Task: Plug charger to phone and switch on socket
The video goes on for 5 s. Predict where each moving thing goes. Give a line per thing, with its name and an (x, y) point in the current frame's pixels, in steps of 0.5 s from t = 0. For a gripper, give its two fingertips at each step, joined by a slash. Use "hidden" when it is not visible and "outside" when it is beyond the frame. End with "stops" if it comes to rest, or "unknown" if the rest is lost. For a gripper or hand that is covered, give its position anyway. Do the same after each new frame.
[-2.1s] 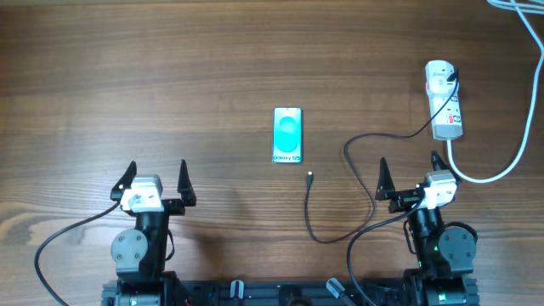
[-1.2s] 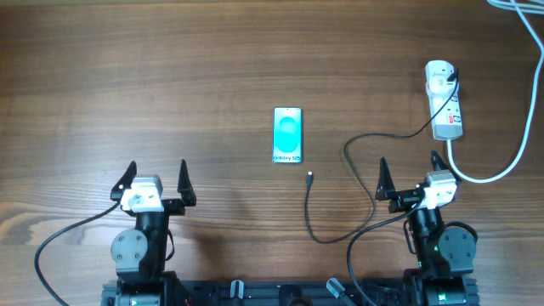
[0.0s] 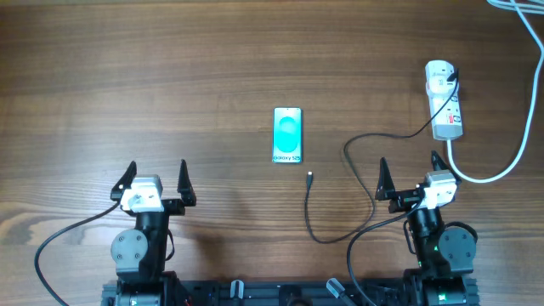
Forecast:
robot's left gripper: (136, 163)/(183, 162) (145, 160)/(191, 163) (153, 148)/(199, 160) (169, 116)/(209, 114) (205, 134)/(250, 127) (244, 126)/(287, 124) (262, 127)/(302, 122) (269, 136)/(307, 134) (269, 135)/(308, 133) (272, 137)/(309, 137) (265, 132)/(303, 131)

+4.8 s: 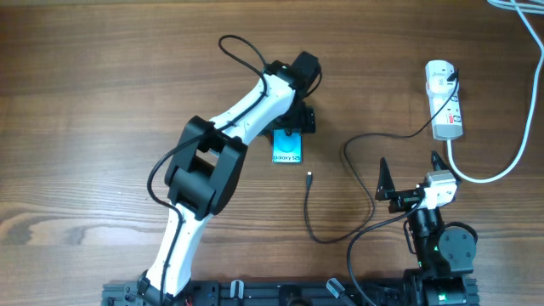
robot's left gripper: (266, 132)/(303, 131) (267, 135)/(304, 134) (268, 137)/(305, 135) (268, 137)/(305, 135) (268, 136)/(305, 135) (272, 136)/(301, 135) (272, 135)/(300, 134) (285, 127)/(311, 108) (265, 125)/(303, 108) (274, 139)/(309, 124) (274, 151)/(309, 137)

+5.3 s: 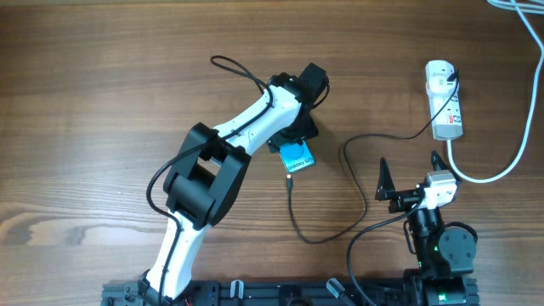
blue-screen smartphone: (292, 142) (291, 142) (284, 136) (276, 107) (266, 84) (261, 83) (261, 83) (261, 83) (261, 83) hidden hidden
robot's left gripper: (278, 147)/(304, 138) (278, 150)/(306, 139) (268, 152)/(293, 141) (278, 118)/(291, 93) (271, 95)/(273, 66) (261, 96)/(261, 65) stops
robot's right gripper: (383, 159)/(431, 153) (383, 159)/(431, 153) (383, 159)/(431, 153) (383, 159)/(431, 153) (383, 159)/(431, 153) (383, 158)/(430, 152) (377, 166)/(402, 161) (351, 152)/(393, 156) (255, 132)/(302, 122) (248, 90)/(277, 90) (256, 85)/(264, 85)

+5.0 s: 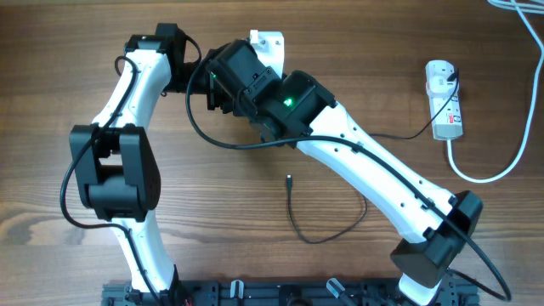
blue-screen smartphone: hidden hidden hidden (279, 85) (275, 88) (274, 87) (274, 86) (269, 90) (247, 99) (234, 100) (245, 100)
robot's left gripper: (261, 96)/(261, 65) (261, 102)/(260, 56) (261, 95)/(260, 63) (261, 96)/(260, 61) (261, 96)/(260, 64) (261, 93)/(260, 69) (261, 83)/(261, 82) (256, 89)/(256, 88) (235, 93)/(236, 93) (244, 94)/(245, 93) (255, 100)/(256, 100)
robot's right gripper: (256, 85)/(264, 85) (260, 86)/(262, 86) (269, 82)/(270, 83) (279, 82)/(279, 84) (269, 87)/(270, 89) (266, 89)/(267, 90) (263, 81)/(266, 94) (347, 44)/(381, 83) (374, 71)/(426, 79) (451, 68)/(498, 92) (438, 80)/(483, 101)

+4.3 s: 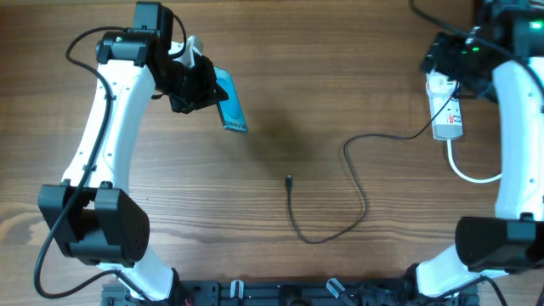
blue-screen smartphone: (230, 99) (241, 100) (252, 101) (260, 102) stops
robot's left gripper: (225, 98)/(226, 98) (259, 97)/(260, 97) (254, 100)/(255, 100) (255, 100)/(256, 100) (260, 99)/(261, 99) stops
robot's right gripper: (432, 66)/(480, 86) (443, 77)/(489, 98) (468, 77)/(509, 104) (496, 85)/(530, 116) (470, 84)/(502, 111) (463, 93)/(494, 119) (461, 100)/(492, 126) (458, 97)/(487, 123) (457, 98)/(485, 124) (454, 99)/(482, 126) (462, 95)/(492, 125)

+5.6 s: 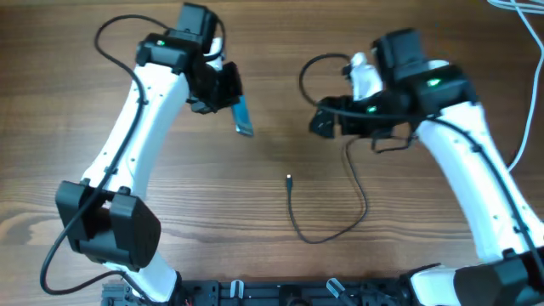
blue-screen smartphone: (237, 102) (219, 104) (215, 105) (215, 105) (226, 99) (243, 91) (256, 82) (265, 76) stops
black charger cable: (355, 177) (355, 177) (355, 177) (355, 177) (351, 173) (345, 167) (338, 163) (334, 159) (333, 155) stops
robot's left gripper: (237, 101)/(238, 101) (214, 104)/(214, 103) (214, 103)/(214, 103) (214, 103)/(214, 103) (214, 103)/(214, 103) (242, 90)/(243, 90) (265, 81)/(266, 80) stops
robot's right gripper: (312, 127)/(350, 128) (275, 184)/(293, 183) (286, 192)/(296, 192) (286, 190)/(293, 190) (290, 191)/(293, 191) (275, 161)/(276, 161) (270, 147)/(270, 147) (265, 144)/(265, 144) (267, 140)/(268, 140) stops

